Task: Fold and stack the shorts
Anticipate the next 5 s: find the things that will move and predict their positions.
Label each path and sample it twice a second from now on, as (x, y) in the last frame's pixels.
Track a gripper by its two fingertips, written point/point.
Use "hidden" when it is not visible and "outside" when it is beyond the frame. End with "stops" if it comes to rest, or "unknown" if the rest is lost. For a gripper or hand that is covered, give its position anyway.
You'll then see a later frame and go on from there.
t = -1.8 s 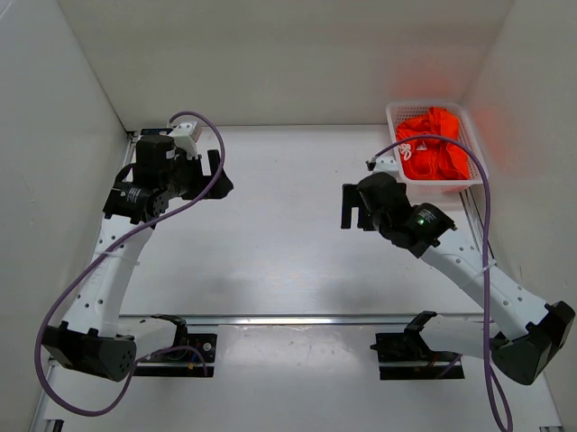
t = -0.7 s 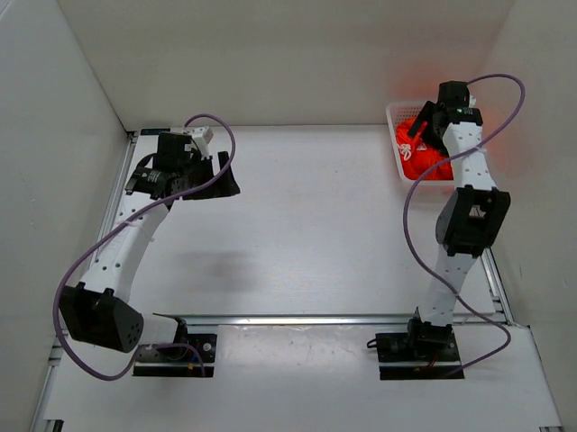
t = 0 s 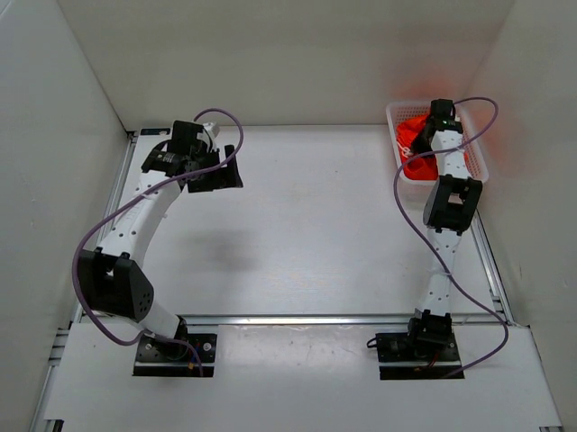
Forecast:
orange shorts: (433, 147) (435, 128) (353, 122) (324, 187) (307, 232) (307, 232) (288, 228) (273, 225) (263, 210) (228, 191) (192, 201)
robot's left gripper: (214, 188)/(242, 184) (212, 180)/(240, 176) (150, 150)/(182, 139) (197, 200)/(224, 193) (268, 271)/(292, 271) (295, 267)/(296, 267) (253, 179)/(253, 179) (235, 173)/(235, 173) (218, 160)/(218, 160) (185, 114)/(185, 114) (172, 135)/(196, 122)
robot's right gripper: (415, 153)/(417, 155) (438, 81)/(440, 81) (385, 54)/(387, 54) (345, 172)/(370, 183) (361, 227)/(379, 234) (371, 221)/(390, 229) (363, 206)/(385, 216) (317, 196)/(343, 201) (334, 196)/(334, 196) (358, 141)/(358, 141) (334, 187)/(340, 188)

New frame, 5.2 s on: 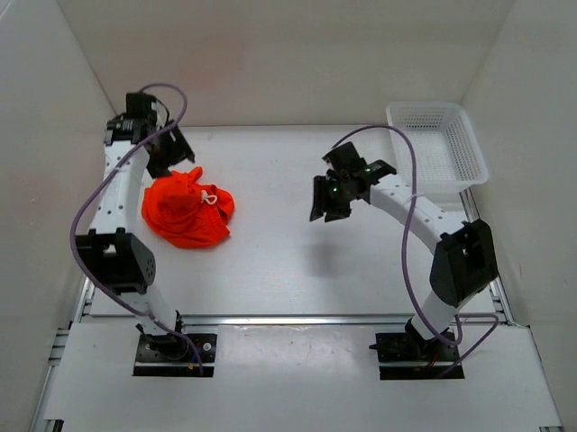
orange shorts: (188, 210) (188, 210) (231, 211) (276, 213) (321, 215) (324, 215) (322, 213) (317, 194) (319, 173) (319, 221) (319, 221)
robot's left gripper: (171, 172)/(192, 159) (212, 240)/(236, 229) (227, 218)/(228, 218) (317, 200)/(345, 206) (255, 230)/(279, 225) (277, 237)/(292, 235) (281, 227)/(281, 227) (258, 173)/(258, 173) (218, 160)/(223, 158) (217, 240)/(237, 229) (237, 261)/(263, 250)
robot's right gripper: (311, 218)/(325, 219) (300, 220)/(325, 220) (324, 222)/(351, 225) (360, 231)/(386, 240) (371, 247)/(392, 263) (376, 244)/(387, 255) (382, 247)/(383, 248) (376, 185)/(376, 186) (370, 163)/(371, 164) (380, 252)/(398, 266) (379, 259)/(401, 279)

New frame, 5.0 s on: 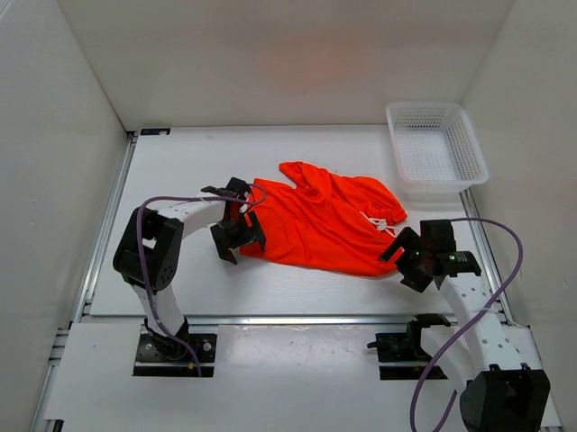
orange shorts: (319, 221) (322, 221) (300, 151) (286, 177) (286, 227) (285, 228) (285, 228) (283, 229) (279, 231) stops
robot's left gripper: (237, 261)/(263, 250) (252, 245)/(252, 245) (198, 118)/(198, 118) (182, 174)/(183, 174) (181, 219)/(198, 204) (235, 170)/(259, 161) (248, 180)/(271, 173) (262, 178)/(262, 178) (215, 194)/(238, 184) (223, 173)/(247, 166) (248, 194)/(248, 194)
robot's right gripper: (379, 259)/(401, 279) (379, 262)/(388, 271) (368, 124)/(368, 124) (363, 181)/(363, 181) (370, 228)/(393, 240) (368, 184)/(375, 186) (346, 174)/(364, 177) (350, 181)/(350, 181) (351, 177)/(351, 177) (345, 181)/(371, 184) (351, 191)/(352, 191)

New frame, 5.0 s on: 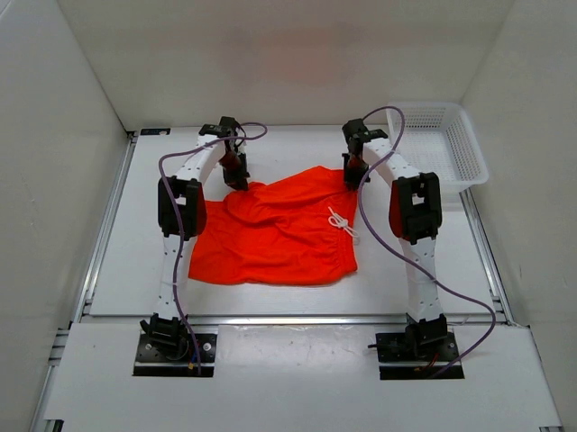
orange shorts: (277, 231) (272, 219) (269, 212) (269, 212) (269, 211) (287, 214) (288, 220) (288, 220) (285, 219) stops
robot's left gripper: (248, 194)/(248, 194) (227, 137)/(230, 135) (198, 165)/(220, 151) (189, 260)/(212, 241) (212, 259)/(213, 258) (215, 245)/(215, 245) (225, 187)/(242, 178) (239, 188)/(249, 183) (222, 190)/(222, 190) (200, 191)/(200, 191) (192, 179)/(199, 174)
robot's right gripper: (351, 191)/(352, 191) (351, 163)/(353, 163) (342, 175)/(369, 179) (344, 235)/(367, 249) (339, 238)/(340, 239) (362, 254)/(363, 255) (375, 236)/(385, 241) (360, 198)/(379, 206) (352, 205)/(369, 210) (352, 193)/(357, 195) (350, 185)/(371, 190)

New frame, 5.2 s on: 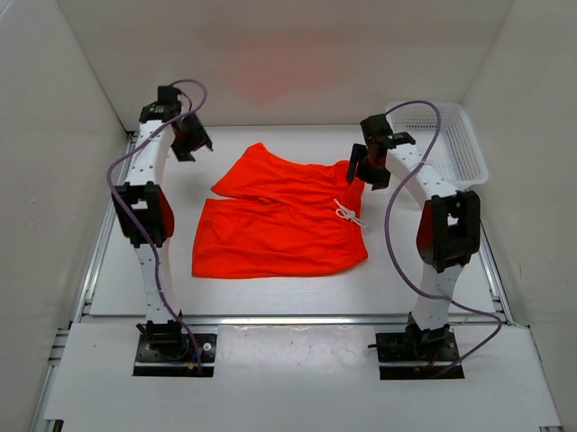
orange shorts: (281, 218) (281, 218) (280, 217) (278, 217) (276, 219) (276, 219) (276, 219) (276, 218) (279, 215) (291, 205) (285, 185)
robot's left gripper: (196, 160)/(213, 150) (224, 170)/(246, 162) (233, 173)/(233, 173) (212, 178)/(212, 178) (191, 177)/(214, 165) (190, 284)/(208, 267) (203, 274)/(203, 274) (201, 268)/(201, 268) (198, 265)/(198, 265) (200, 191)/(200, 191) (219, 131)/(231, 122)
robot's right gripper: (351, 183)/(372, 188) (347, 173)/(367, 177) (349, 179)/(365, 183) (352, 185)/(353, 185) (344, 173)/(370, 181) (355, 253)/(381, 264) (344, 254)/(365, 271) (339, 250)/(353, 262) (355, 259)/(355, 260) (365, 249)/(366, 250) (364, 180)/(374, 187)

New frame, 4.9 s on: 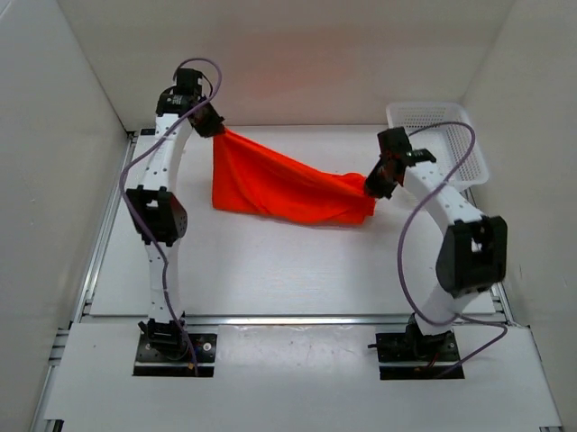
orange shorts: (284, 185) (293, 185) (293, 185) (292, 185) (280, 181) (275, 220) (276, 233) stops
robot's left gripper: (220, 132)/(222, 131) (206, 163)/(228, 150) (211, 212)/(234, 201) (229, 202)/(229, 202) (203, 185)/(203, 185) (189, 244)/(197, 238) (185, 214)/(207, 201) (196, 219)/(217, 208) (194, 221)/(217, 209) stops
robot's right gripper: (367, 193)/(369, 194) (358, 193)/(383, 207) (354, 205)/(378, 221) (354, 206)/(367, 216) (353, 189)/(355, 191) (346, 234)/(362, 241) (363, 217)/(363, 217) (355, 213)/(355, 213) (348, 196)/(373, 201) (357, 241)/(381, 256) (345, 233)/(364, 251)

